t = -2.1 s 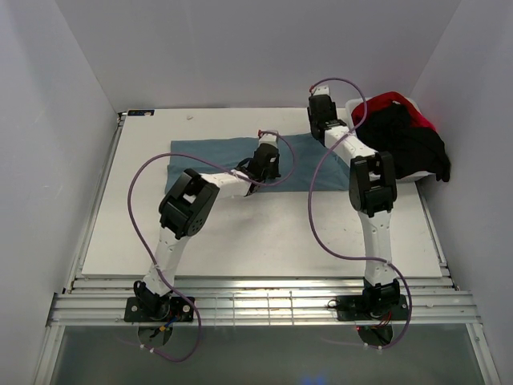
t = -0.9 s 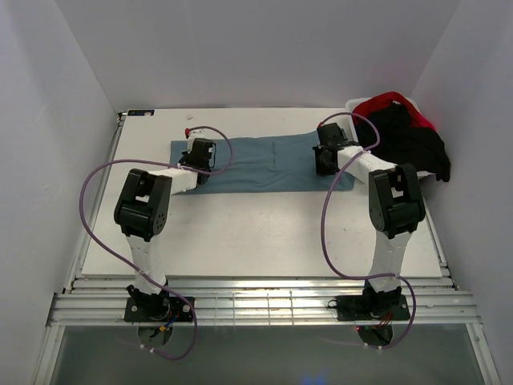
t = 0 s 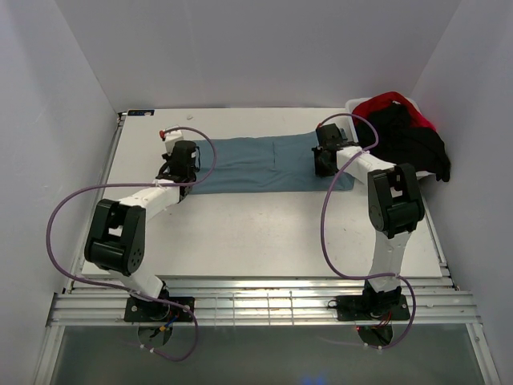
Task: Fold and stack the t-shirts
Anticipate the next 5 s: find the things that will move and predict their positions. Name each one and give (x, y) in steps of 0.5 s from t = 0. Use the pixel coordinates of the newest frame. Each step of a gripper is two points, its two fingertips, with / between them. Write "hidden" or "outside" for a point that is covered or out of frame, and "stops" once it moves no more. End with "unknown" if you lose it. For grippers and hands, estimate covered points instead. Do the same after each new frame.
blue t-shirt: (261, 164) (261, 164) (261, 163) (261, 163) (256, 164) (249, 169) (248, 175) (245, 173) (244, 173) (247, 180) (251, 187)
robot's left gripper: (182, 163)/(182, 163) (186, 171)/(186, 171) (184, 171)/(184, 171) (182, 169)/(182, 169) (181, 172)/(181, 172) (187, 200)/(187, 200) (195, 232)/(195, 232) (211, 248)/(211, 248) (237, 252)/(237, 252) (262, 269)/(262, 269) (288, 264)/(288, 264)
robot's right gripper: (321, 176)/(321, 176) (320, 176)/(320, 176) (320, 180)/(320, 180) (320, 180)/(320, 180) (317, 170)/(317, 170) (314, 162)/(314, 162) (313, 152)/(313, 152) (304, 145)/(304, 145) (290, 142)/(291, 142) (280, 141)/(285, 142) (282, 131)/(288, 132)

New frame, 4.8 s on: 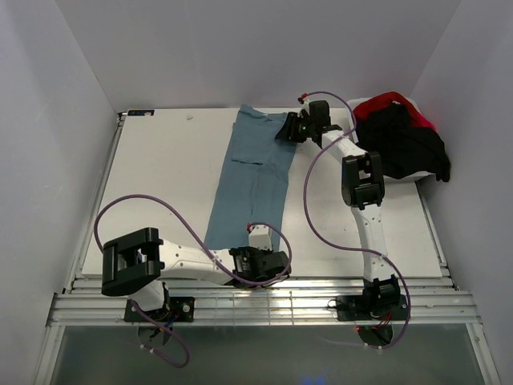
robot's left gripper: (272, 270)/(272, 270) (309, 233)/(309, 233) (266, 158)/(266, 158) (275, 154)/(275, 154) (267, 151)/(267, 151) (248, 142)/(248, 142) (248, 143)/(254, 143) (214, 144)/(231, 141) (198, 226)/(215, 221) (198, 245)/(219, 237) (205, 249)/(226, 239)
robot's right gripper: (277, 137)/(284, 138) (293, 108)/(300, 109) (315, 118)/(315, 118) (324, 175)/(324, 175) (318, 187)/(318, 187) (312, 196)/(312, 196) (299, 199)/(305, 198) (285, 231)/(294, 229) (275, 244)/(283, 242) (270, 249)/(278, 246) (273, 250)/(281, 248)

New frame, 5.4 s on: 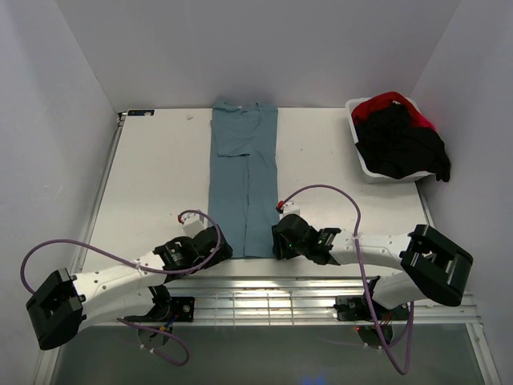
blue t-shirt: (244, 180) (244, 180) (244, 180) (244, 180) (244, 180) (244, 180) (244, 180) (244, 180) (244, 177) (245, 171) (245, 160)
robot's left gripper: (211, 260)/(230, 252) (205, 266)/(224, 258) (198, 268)/(216, 260) (197, 266)/(215, 259) (201, 258)/(219, 252) (207, 256)/(221, 251) (209, 257)/(222, 252) (216, 253)/(216, 253) (216, 252)/(216, 252) (214, 227)/(214, 227) (221, 191)/(221, 191)
robot's right gripper: (274, 250)/(283, 247) (273, 250)/(282, 247) (271, 249)/(279, 246) (272, 249)/(281, 247) (274, 250)/(283, 247) (274, 250)/(282, 248) (270, 249)/(279, 247) (275, 249)/(275, 249) (275, 238)/(275, 238) (272, 216)/(272, 216) (268, 179)/(268, 179)

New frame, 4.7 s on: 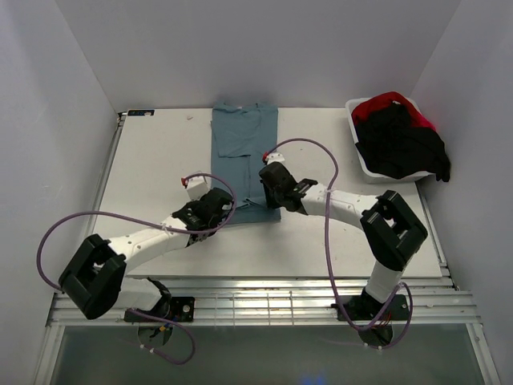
blue t-shirt: (245, 164) (245, 157) (245, 153) (247, 151) (247, 151) (247, 151) (247, 151) (248, 158) (249, 167) (250, 171) (251, 172)
robot's left gripper: (213, 210)/(213, 210) (218, 182)/(218, 182) (221, 168)/(221, 168) (220, 164)/(220, 164) (201, 152)/(223, 143) (258, 167)/(258, 167) (258, 184)/(258, 184) (262, 198)/(262, 198) (259, 207)/(259, 207) (259, 218)/(259, 218) (272, 206)/(274, 206)
robot's right gripper: (271, 199)/(271, 199) (268, 167)/(268, 167) (274, 164)/(274, 164) (274, 156)/(274, 156) (274, 151)/(285, 149) (275, 155)/(275, 155) (268, 168)/(268, 168) (258, 176)/(258, 176) (255, 176)/(255, 176) (253, 175)/(253, 175) (261, 154)/(270, 151)

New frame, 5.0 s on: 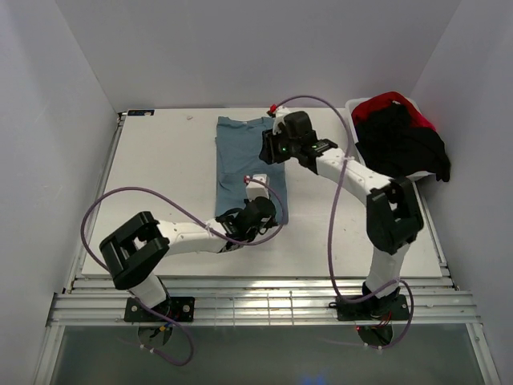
blue t-shirt: (251, 172) (251, 172) (251, 172) (251, 172) (251, 172) (251, 172) (251, 172) (251, 172) (250, 182) (250, 193) (249, 198)
robot's left gripper: (274, 210)/(274, 210) (220, 210)/(245, 206) (203, 211)/(226, 205) (207, 218)/(230, 213) (209, 216)/(230, 211) (211, 217)/(227, 213) (214, 217)/(227, 214) (223, 217)/(223, 217) (226, 234)/(226, 234) (224, 262)/(224, 262) (222, 232)/(222, 232)
robot's right gripper: (260, 157)/(268, 154) (277, 196)/(293, 191) (277, 210)/(295, 205) (279, 213)/(297, 210) (277, 218)/(294, 215) (273, 219)/(288, 217) (274, 221)/(285, 219) (278, 221)/(280, 221) (279, 233)/(279, 233) (288, 260)/(288, 260) (280, 227)/(280, 227)

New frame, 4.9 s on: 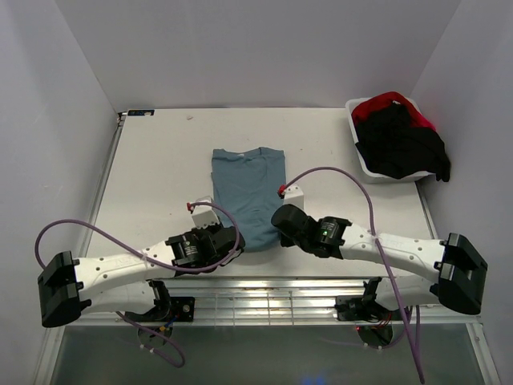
blue t-shirt: (249, 200) (249, 191) (250, 186) (251, 181) (251, 176) (251, 167) stops
robot's left gripper: (223, 235)/(223, 235) (219, 215)/(219, 215) (217, 188)/(217, 188) (219, 178)/(219, 178) (218, 165)/(218, 165) (221, 156)/(221, 156) (209, 142)/(230, 137) (230, 133)/(230, 133) (242, 164)/(242, 164) (242, 173)/(242, 173) (242, 176)/(242, 176)
robot's right gripper: (281, 232)/(282, 232) (277, 201)/(277, 201) (276, 177)/(276, 176) (275, 170)/(276, 170) (274, 158)/(275, 158) (276, 149)/(276, 149) (275, 143)/(290, 141) (279, 137)/(279, 137) (256, 156)/(256, 156) (251, 153)/(251, 153) (254, 150)/(254, 150)

